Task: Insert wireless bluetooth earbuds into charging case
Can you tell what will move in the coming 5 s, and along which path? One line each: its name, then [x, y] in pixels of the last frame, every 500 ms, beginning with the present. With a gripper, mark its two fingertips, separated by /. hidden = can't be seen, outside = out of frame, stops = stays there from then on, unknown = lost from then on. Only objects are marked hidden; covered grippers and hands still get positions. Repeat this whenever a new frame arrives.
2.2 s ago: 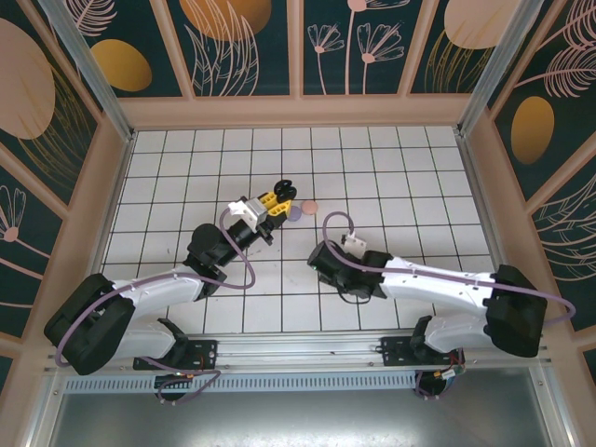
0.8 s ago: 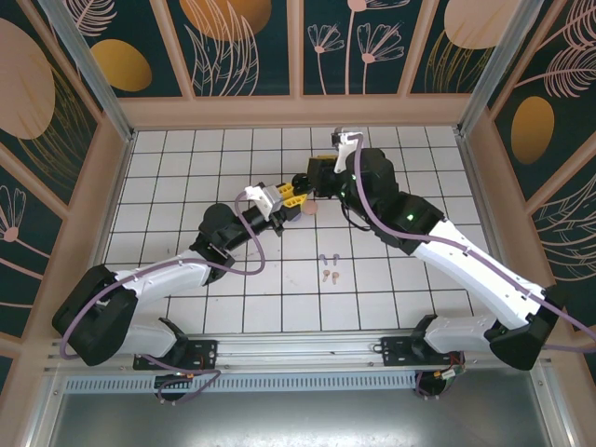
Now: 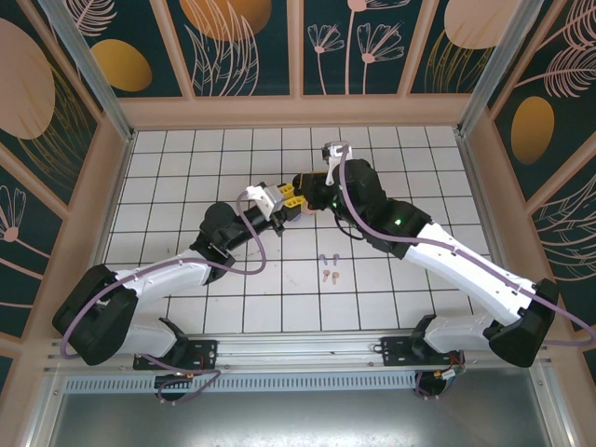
black charging case: [302, 183] [301, 184] [301, 184] [301, 184] [302, 184] [304, 188] [305, 197] [284, 190] [267, 195] [264, 199] [261, 198]
robot's left gripper: [302, 190]/[306, 194] [302, 191]/[306, 195] [301, 191]/[305, 195] [301, 190]/[305, 195] [302, 190]/[305, 195] [303, 194]/[306, 198] [305, 198]/[308, 203] [288, 195]/[292, 198] [264, 199]/[267, 199] [264, 205]/[267, 204] [262, 199]/[264, 197]
robot's right gripper: [305, 172]/[310, 171] [308, 172]/[313, 171] [303, 175]/[307, 175] [297, 174]/[319, 172] [306, 142]/[321, 142] [305, 156]/[305, 156] [312, 181]/[312, 181] [334, 202]/[345, 204] [341, 215]/[354, 218] stops

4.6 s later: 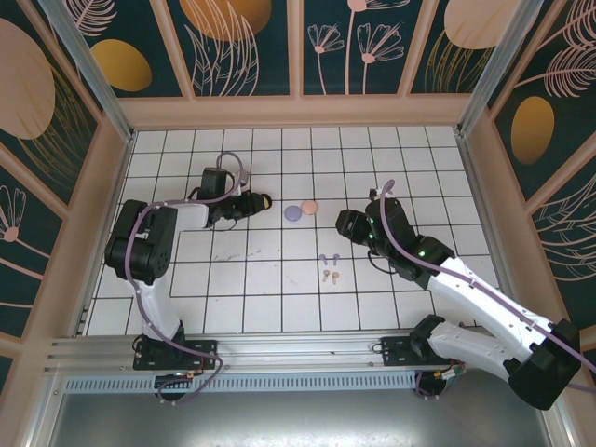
robot's left gripper: [263, 205]/[266, 204] [260, 198]/[263, 197] [253, 195]/[262, 191] [231, 186]/[244, 181] [216, 143]/[236, 139] [202, 145]/[224, 136] [201, 152]/[220, 140] [200, 156]/[220, 144] stops
robot's right gripper: [341, 213]/[356, 217] [341, 214]/[356, 217] [338, 212]/[357, 216] [334, 202]/[359, 205] [315, 196]/[341, 195] [305, 198]/[329, 197] [304, 197]/[325, 197] [303, 198]/[323, 196] [303, 202]/[322, 201] stops

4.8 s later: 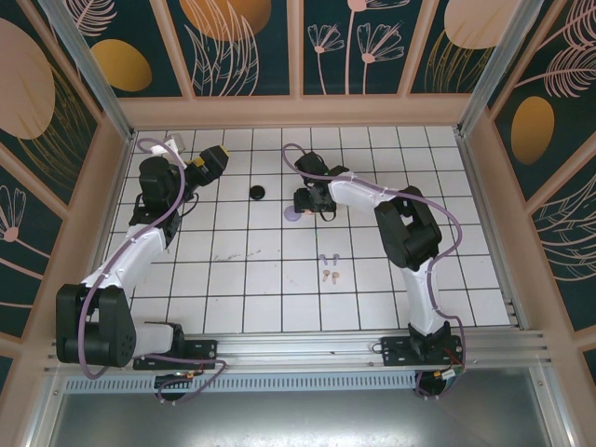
pink charging case: [309, 207] [309, 207] [309, 207] hidden hidden [289, 183] [288, 183] hidden hidden hidden hidden
robot's left gripper: [202, 159]/[223, 148] [203, 160]/[223, 149] [205, 163]/[224, 152] [206, 174]/[220, 157] [228, 177]/[241, 167] [268, 186]/[279, 187] [273, 193]/[281, 195] [277, 191]/[284, 193] [279, 185]/[285, 187] stops
robot's right gripper: [301, 203]/[321, 201] [302, 203]/[322, 201] [303, 204]/[321, 203] [305, 203]/[319, 203] [307, 184]/[321, 185] [292, 174]/[304, 180] [286, 172]/[296, 182] [281, 170]/[291, 180] stops

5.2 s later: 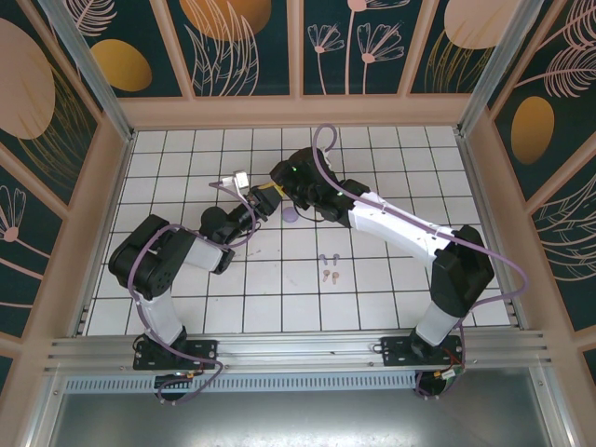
pink charging case: hidden [284, 182] [296, 183] [301, 198] [300, 197] [298, 197] [290, 193] [278, 177] [285, 181] [292, 188] [300, 196]
robot's left gripper: [282, 183]/[284, 184] [284, 185]/[286, 185] [295, 186]/[297, 187] [299, 202]/[301, 203] [299, 202]/[300, 203] [298, 200]/[299, 202] [291, 197]/[293, 198] [274, 181]/[277, 184] [284, 185]/[286, 188] [298, 199]/[298, 201] [299, 199]/[298, 200]
robot's right gripper: [276, 169]/[288, 181] [300, 147]/[315, 162] [311, 188]/[330, 187] [304, 201]/[320, 195] [306, 197]/[320, 193] [314, 196]/[327, 193] [328, 214]/[342, 216] [324, 246]/[339, 249] [324, 206]/[337, 209] [318, 186]/[327, 184] [311, 191]/[318, 189]

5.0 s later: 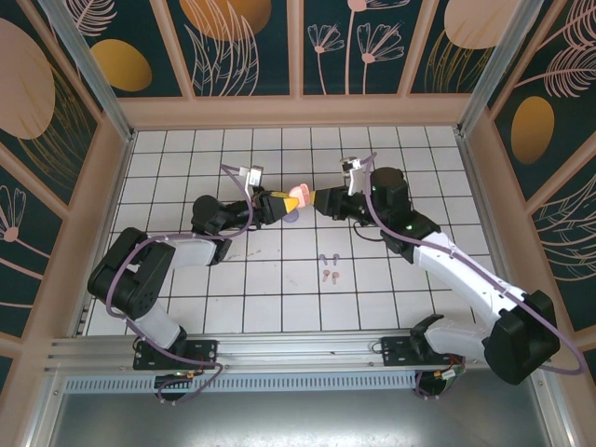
pink charging case: [300, 196] [300, 196] [298, 194] [308, 184] [317, 183] [316, 196] [309, 201] [307, 202] [308, 203] [306, 201] [305, 199]
robot's left gripper: [299, 199]/[298, 200] [299, 199]/[298, 200] [298, 198]/[298, 199] [297, 195]/[299, 199] [301, 171]/[307, 180] [303, 189]/[306, 197] [304, 198]/[305, 205] [303, 199]/[304, 205] [304, 199]/[306, 206] stops
robot's right gripper: [311, 191]/[318, 189] [306, 195]/[312, 194] [305, 191]/[307, 191] [308, 182]/[309, 182] [330, 176]/[330, 176] [326, 188]/[326, 188] [315, 196]/[315, 196] [315, 196]/[315, 196] [317, 196]/[317, 196] [313, 194]/[313, 194] [312, 192]/[312, 192]

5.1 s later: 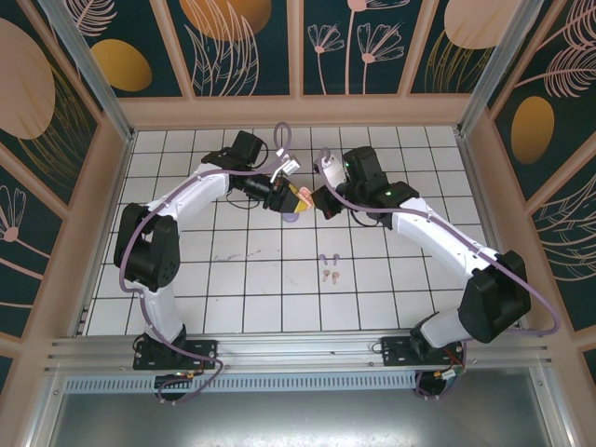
pink charging case: [304, 198] [303, 197] [297, 189] [270, 181] [244, 172] [236, 166] [238, 166] [240, 166] [241, 167] [245, 167] [250, 170]
robot's left gripper: [305, 204]/[306, 208] [306, 206]/[306, 208] [300, 188]/[302, 191] [269, 169]/[273, 173] [250, 174]/[255, 177] [242, 168]/[247, 171] [243, 168]/[248, 170] [246, 169]/[251, 171] [247, 168]/[252, 171] [250, 169]/[255, 172] [254, 171]/[259, 175]
robot's right gripper: [312, 192]/[312, 192] [309, 193]/[317, 186] [327, 190]/[343, 182] [319, 225]/[335, 224] [312, 260]/[329, 262] [311, 271]/[327, 273] [314, 269]/[329, 271] [316, 268]/[327, 269] [318, 268]/[325, 269] [319, 268]/[323, 269] [316, 253]/[319, 253]

